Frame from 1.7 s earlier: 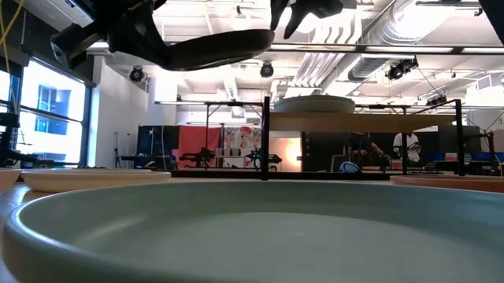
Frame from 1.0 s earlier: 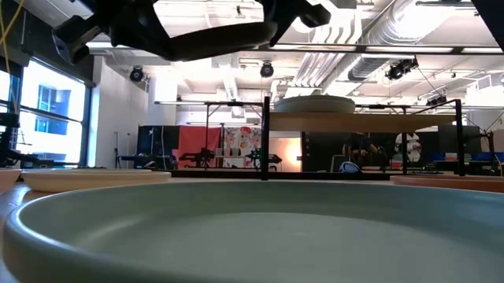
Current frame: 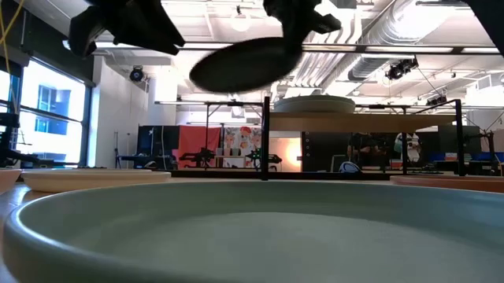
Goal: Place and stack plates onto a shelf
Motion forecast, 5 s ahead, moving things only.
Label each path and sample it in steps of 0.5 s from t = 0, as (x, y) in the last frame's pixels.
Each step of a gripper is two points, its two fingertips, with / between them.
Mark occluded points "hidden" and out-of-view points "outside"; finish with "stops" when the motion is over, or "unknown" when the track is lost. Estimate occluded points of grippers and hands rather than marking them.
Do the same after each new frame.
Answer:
black plate: (246, 64) (270, 69) (294, 74) (313, 86) (312, 93) (314, 99) stops
robot's left gripper: (184, 44)/(179, 51) (189, 57)/(187, 62) (191, 70)/(191, 74) (189, 79)/(190, 82) (188, 81)/(190, 85) (188, 81)/(190, 85) (188, 81)/(190, 85) (187, 82)/(189, 85) (169, 105)/(171, 106) (143, 114)/(141, 112) (84, 101)/(71, 98)
robot's right gripper: (288, 55)/(288, 55) (299, 55)/(299, 55) (319, 60)/(319, 60) (345, 91)/(345, 91) (339, 96)/(339, 96) (339, 99)/(340, 99) (336, 93)/(342, 97) (335, 74)/(340, 79) (315, 48)/(318, 56) (307, 23)/(312, 33) outside

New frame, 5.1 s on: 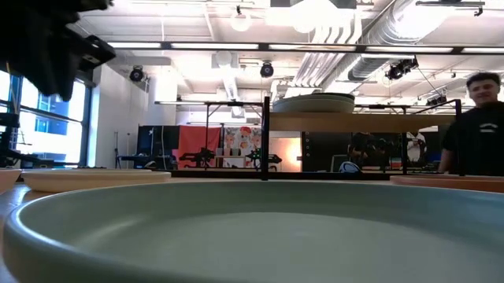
pink plate: (5, 180) (5, 180) (5, 180) (3, 179) (1, 178) (18, 155) (81, 103) (179, 67) (211, 47) (224, 35) (231, 39)
robot's left gripper: (68, 100)/(53, 96) (23, 143)/outside (6, 163)/outside (4, 189)/outside outside (20, 149)/(19, 149) (98, 105)/(98, 105) (161, 65)/(161, 65) (183, 48)/(183, 48) (194, 37)/(194, 37) (199, 38)/(199, 38)
robot's right gripper: outside outside outside outside outside outside outside outside/(278, 5) (266, 14)/(277, 23) (267, 20)/(277, 28) (273, 28)/(273, 29)

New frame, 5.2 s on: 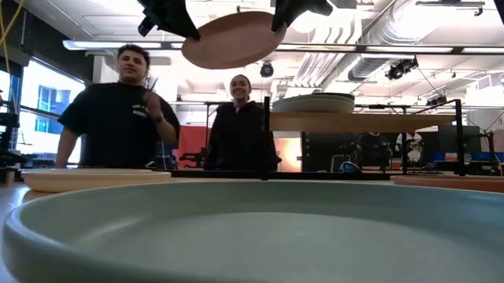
pink plate: (234, 40) (233, 36) (252, 42) (276, 50) (300, 57) (311, 83) (310, 92) stops
robot's left gripper: (200, 38)/(200, 38) (203, 35)/(205, 33) (207, 29)/(211, 22) (203, 19)/(207, 13) (202, 20)/(206, 14) (199, 25)/(203, 19) stops
robot's right gripper: (275, 31)/(275, 31) (275, 31)/(275, 31) (283, 36)/(283, 36) (308, 43)/(308, 43) (328, 59)/(328, 59) (337, 84)/(337, 84) (336, 93)/(336, 93) stops

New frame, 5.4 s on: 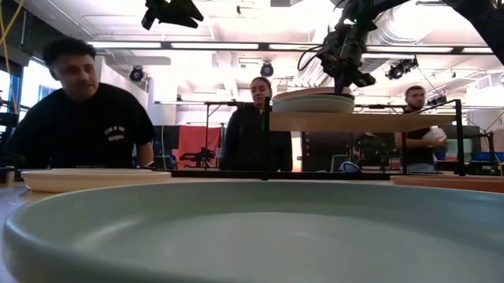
pink plate: (311, 94) (305, 92) (310, 89) (322, 86) (320, 89) (318, 91) stops
robot's right gripper: (337, 95)/(337, 95) (332, 92)/(332, 92) (340, 82)/(340, 82) (354, 87)/(354, 87) (347, 92)/(347, 92) (344, 93)/(344, 93) (344, 93)/(345, 93) (345, 92)/(345, 92) (344, 92)/(345, 92) (339, 90)/(343, 93) (347, 88)/(353, 92)

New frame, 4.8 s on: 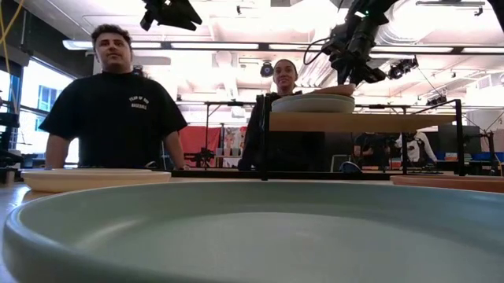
green plate: (280, 236) (280, 236) (280, 236) (280, 236) (280, 236) (280, 236) (280, 236) (280, 236) (276, 237) (264, 239) (303, 200)
robot's left gripper: (197, 28)/(201, 24) (197, 28)/(201, 24) (197, 28)/(201, 24) (197, 28)/(201, 24) (198, 30)/(201, 22) (181, 39)/(181, 30) (166, 43)/(165, 33) stops
robot's right gripper: (340, 89)/(346, 93) (348, 86)/(354, 90) (317, 78)/(323, 83) (316, 57)/(324, 63) (338, 5)/(352, 15) (352, 48)/(374, 57) (400, 142)/(424, 144) (431, 221)/(454, 215) (433, 242)/(458, 234) (464, 242)/(466, 241) (416, 146)/(416, 146)

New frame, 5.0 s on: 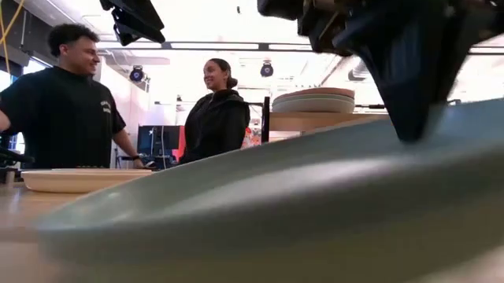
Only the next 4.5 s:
green plate: (303, 200) (331, 104) (311, 58) (322, 43) (350, 50) (364, 58) (378, 67) (390, 72) (389, 95) (389, 102)
robot's left gripper: (164, 41)/(163, 30) (164, 40)/(163, 30) (167, 43)/(166, 34) (175, 56)/(176, 50) (176, 68)/(180, 63) (174, 73)/(178, 70) stops
robot's right gripper: (416, 146)/(416, 146) (390, 69)/(390, 69) (352, 32)/(352, 32) (355, 27)/(355, 27) (384, 37)/(384, 37) (398, 43)/(398, 43) (413, 69)/(413, 69) (420, 53)/(420, 53) (421, 80)/(421, 80) (423, 97)/(423, 97)

